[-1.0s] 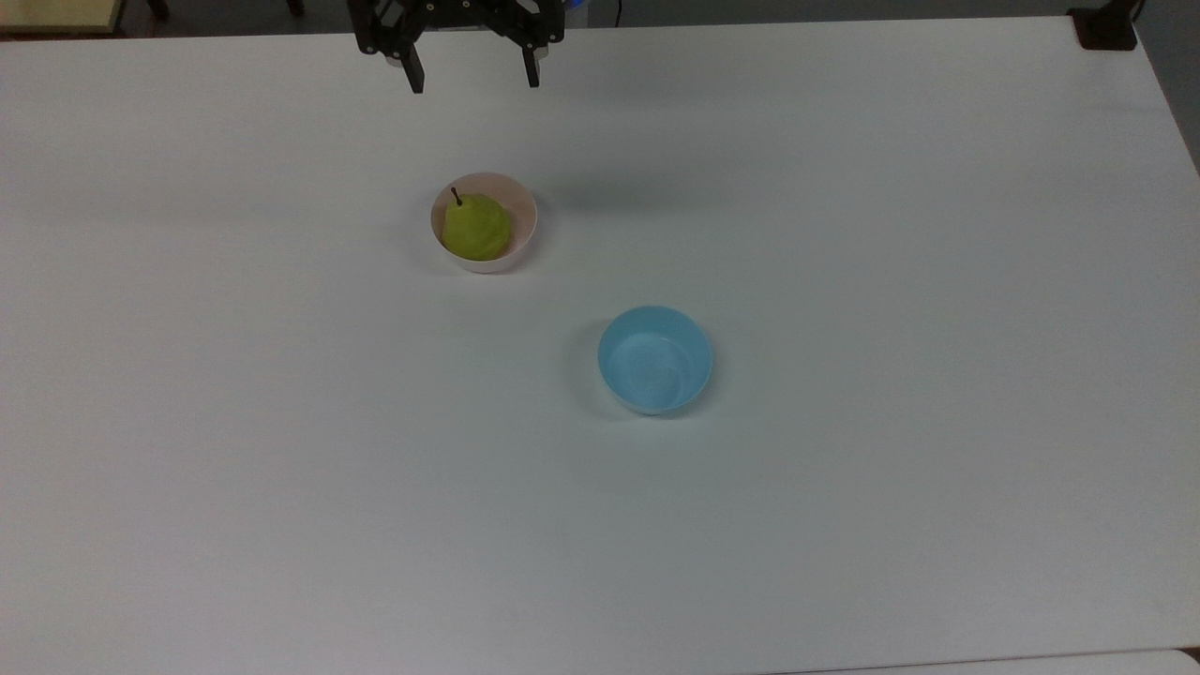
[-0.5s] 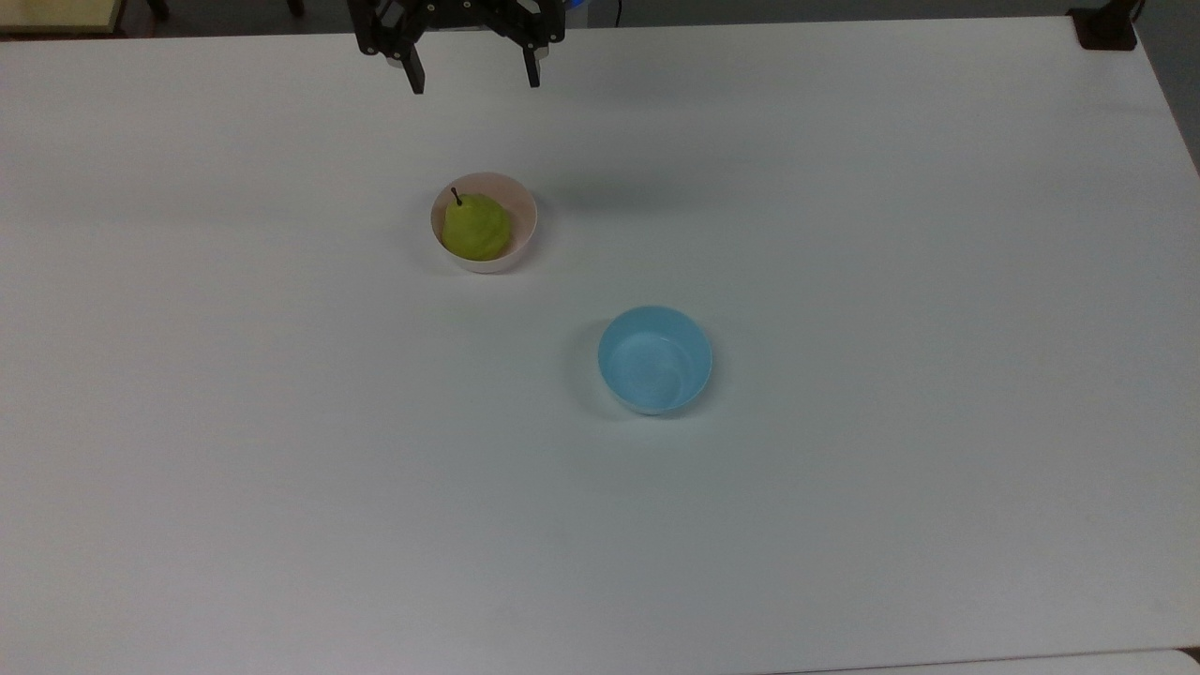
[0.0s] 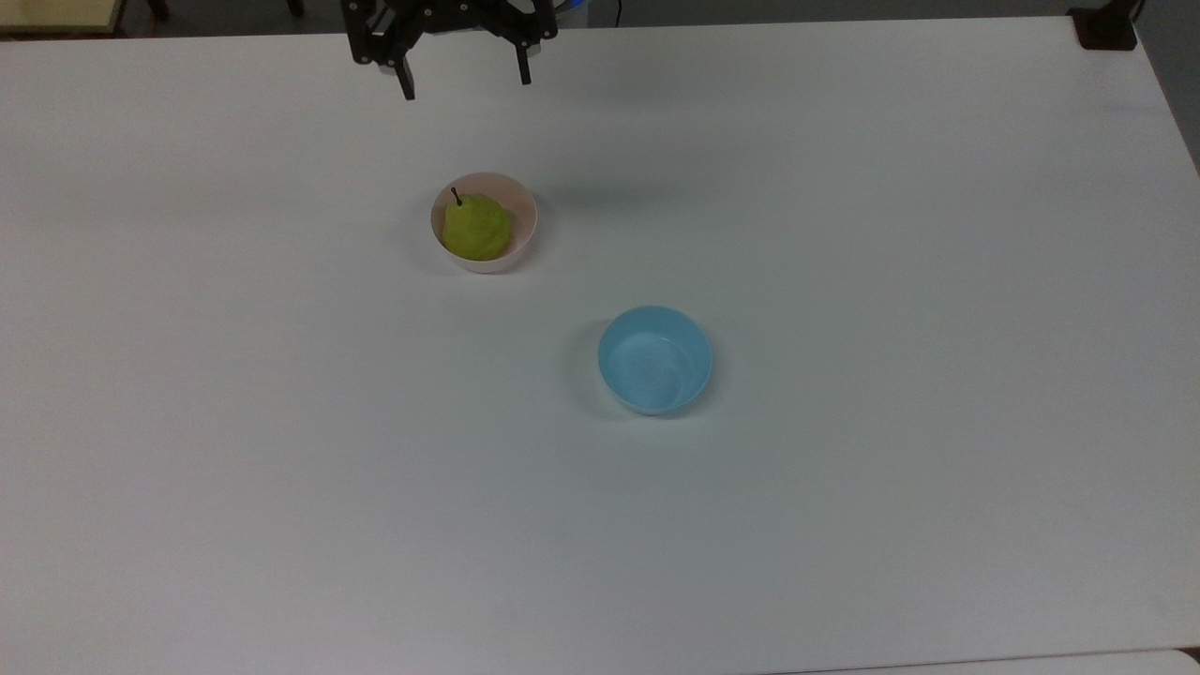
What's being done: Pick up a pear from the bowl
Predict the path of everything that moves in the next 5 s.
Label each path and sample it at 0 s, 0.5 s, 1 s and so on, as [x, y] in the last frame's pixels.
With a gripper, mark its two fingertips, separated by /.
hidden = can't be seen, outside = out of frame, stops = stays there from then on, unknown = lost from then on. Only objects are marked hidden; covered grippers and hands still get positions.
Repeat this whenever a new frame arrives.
green pear: [476, 227] [476, 227] [476, 227] [475, 227] [478, 229] [477, 214] [462, 152] [391, 139] [273, 206] [245, 285] [250, 309]
gripper: [413, 91]/[518, 78] [382, 119]/[471, 85] [420, 198]/[493, 163] [434, 236]/[502, 202] [449, 242]/[499, 216] [444, 233]/[496, 206] [439, 145]/[501, 116] [360, 135]/[431, 113] [221, 198]/[290, 181] [208, 291]/[271, 279] [214, 311]/[281, 300]

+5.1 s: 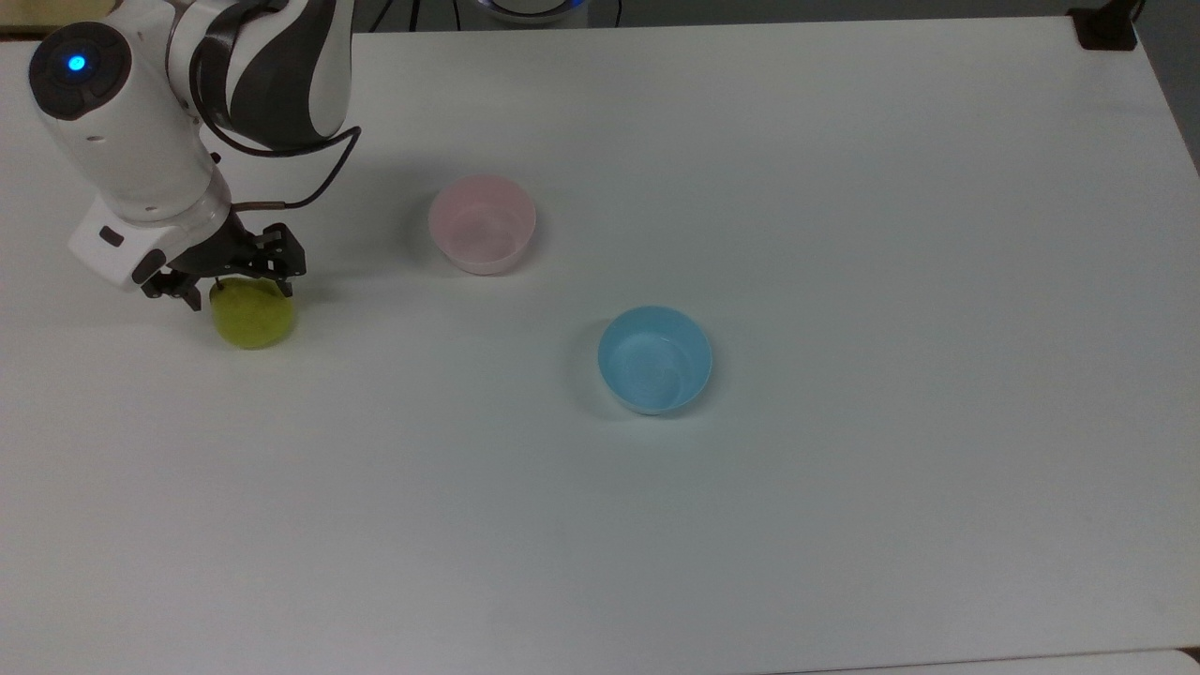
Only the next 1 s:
gripper: [206, 309]/[285, 298] [184, 235]/[280, 230] [320, 47]/[430, 44]

